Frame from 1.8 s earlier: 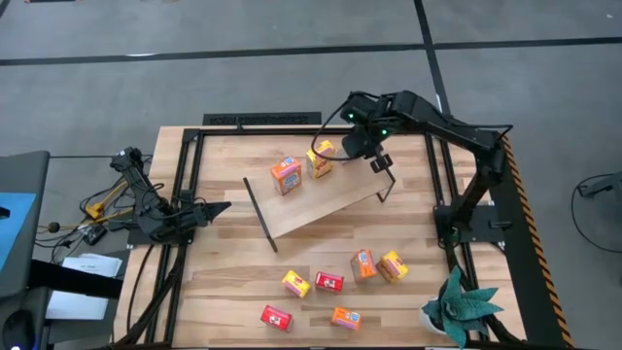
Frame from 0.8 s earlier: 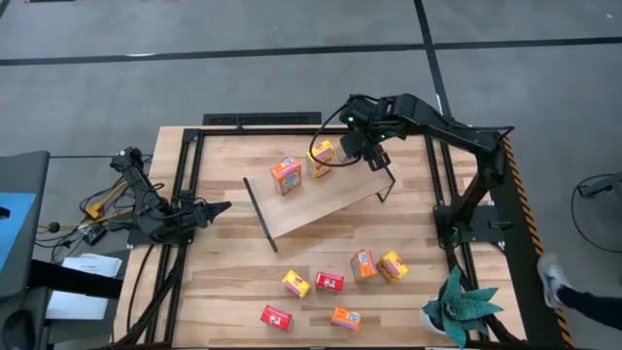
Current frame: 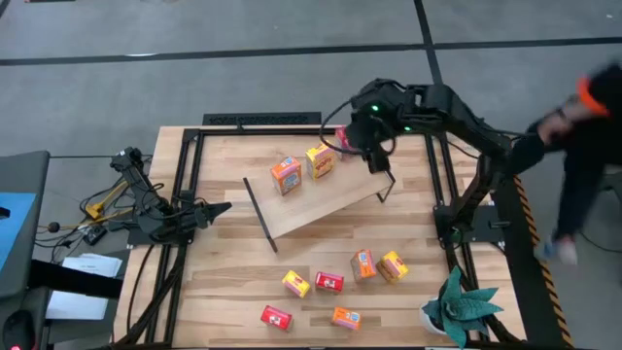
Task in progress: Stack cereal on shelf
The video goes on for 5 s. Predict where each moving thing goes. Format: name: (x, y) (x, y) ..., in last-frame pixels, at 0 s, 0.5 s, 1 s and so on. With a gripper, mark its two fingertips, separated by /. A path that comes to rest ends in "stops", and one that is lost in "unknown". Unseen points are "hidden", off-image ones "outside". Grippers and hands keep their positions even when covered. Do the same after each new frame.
robot's left gripper: (230, 203)/(230, 205) (230, 203)/(230, 205) (232, 209)/(231, 211) (232, 210)/(231, 214) stops
robot's right gripper: (349, 156)/(344, 136) (370, 240)/(362, 220) (379, 265)/(384, 246) (371, 291)/(382, 272) (362, 270)/(377, 256) (360, 256)/(378, 244) (358, 257)/(375, 247) (357, 255)/(375, 244) (357, 258)/(374, 248) (355, 260)/(373, 250) (354, 268)/(370, 258)

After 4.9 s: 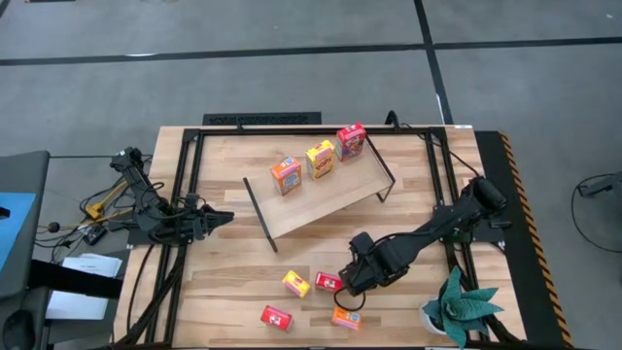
robot's right gripper: (355, 267)/(372, 256) (355, 266)/(370, 256) (356, 265)/(362, 258) (341, 223)/(343, 213) (319, 196)/(317, 185) (313, 199)/(309, 188) (314, 203)/(309, 193) (313, 206)/(307, 189) (307, 201)/(300, 184) (309, 182)/(308, 164) (328, 190)/(328, 186)

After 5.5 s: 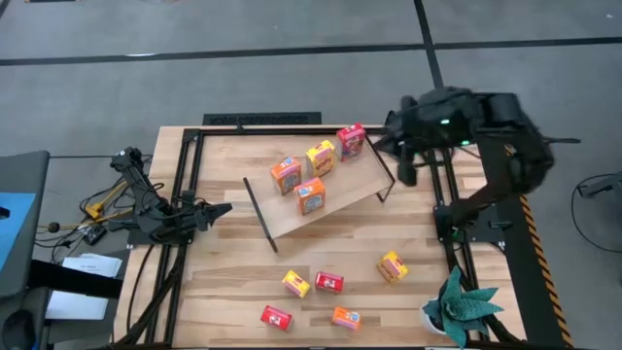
orange cereal box: (310, 196) (310, 196) (306, 197) (298, 198) stops
robot's right gripper: (371, 152)/(371, 149) (339, 182)/(339, 180) (320, 191)/(320, 190) (311, 185)/(311, 184) (314, 207)/(314, 207) (298, 214)/(298, 213) (295, 210)/(295, 209) (302, 206)/(303, 204) (309, 210)/(310, 208) (347, 283)/(346, 278) (354, 308)/(353, 285)

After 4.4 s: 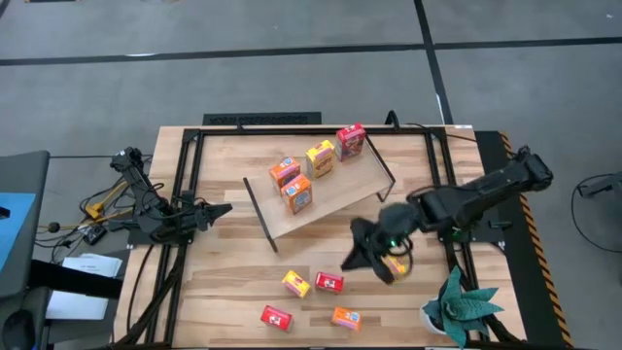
orange cereal box: (346, 318) (346, 318) (346, 318) (346, 318) (346, 318) hidden (332, 253) (324, 238) (313, 219) (305, 207) (302, 207)
red cereal box: (329, 282) (329, 282) (329, 282) (329, 282) (329, 282) (329, 282) (329, 273) (328, 265) (327, 257) stops
robot's right gripper: (342, 270)/(341, 267) (358, 305)/(356, 283) (349, 313)/(352, 290) (349, 326)/(353, 303) (348, 324)/(353, 302) (350, 318)/(352, 307) (342, 268)/(343, 258) (327, 218)/(325, 208) (321, 213)/(317, 204) (318, 211)/(314, 202) (315, 212)/(311, 202)

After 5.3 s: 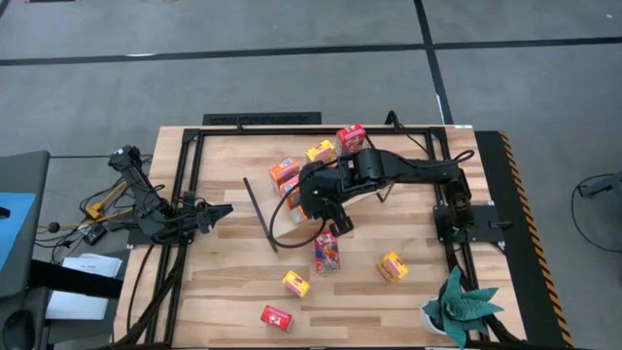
robot's right gripper: (316, 213)/(312, 203) (316, 214)/(311, 204) (316, 214)/(312, 204) (316, 215)/(312, 204) (316, 215)/(312, 204) (316, 215)/(311, 203) (317, 214)/(311, 196) (318, 206)/(312, 189) (317, 204)/(312, 186) (337, 190)/(336, 176) (336, 188)/(336, 187)

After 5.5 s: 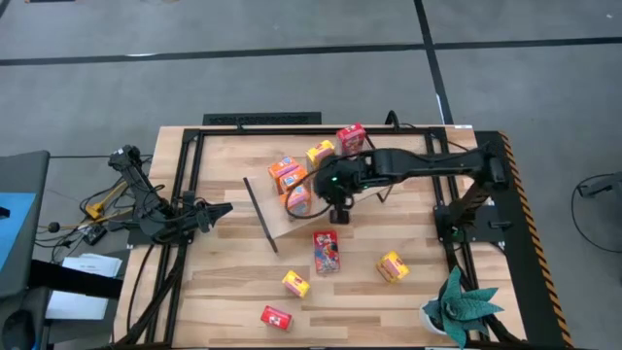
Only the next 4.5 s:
robot's right gripper: (319, 200)/(319, 198) (321, 186)/(321, 185) (312, 175)/(312, 174) (306, 174)/(307, 173) (303, 173)/(303, 171) (307, 171)/(307, 170) (305, 176)/(305, 175) (294, 193)/(294, 192) (278, 217)/(278, 216) (305, 190)/(305, 187)

